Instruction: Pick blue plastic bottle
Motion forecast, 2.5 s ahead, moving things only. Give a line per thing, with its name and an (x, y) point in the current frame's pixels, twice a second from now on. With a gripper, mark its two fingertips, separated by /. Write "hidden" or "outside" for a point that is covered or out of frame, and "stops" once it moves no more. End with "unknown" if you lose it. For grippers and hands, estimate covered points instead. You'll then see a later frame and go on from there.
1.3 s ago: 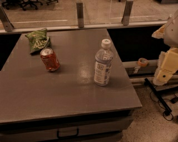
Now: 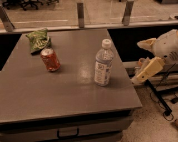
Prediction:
clear plastic bottle with white cap: (103, 65) (103, 65) (103, 65) (102, 65) (101, 56) (100, 43)
robot gripper: (138, 44)/(134, 81) (121, 46)/(121, 81) (108, 48)/(112, 84) (102, 51)/(100, 74) (99, 44)/(95, 61) (98, 31)/(94, 47)

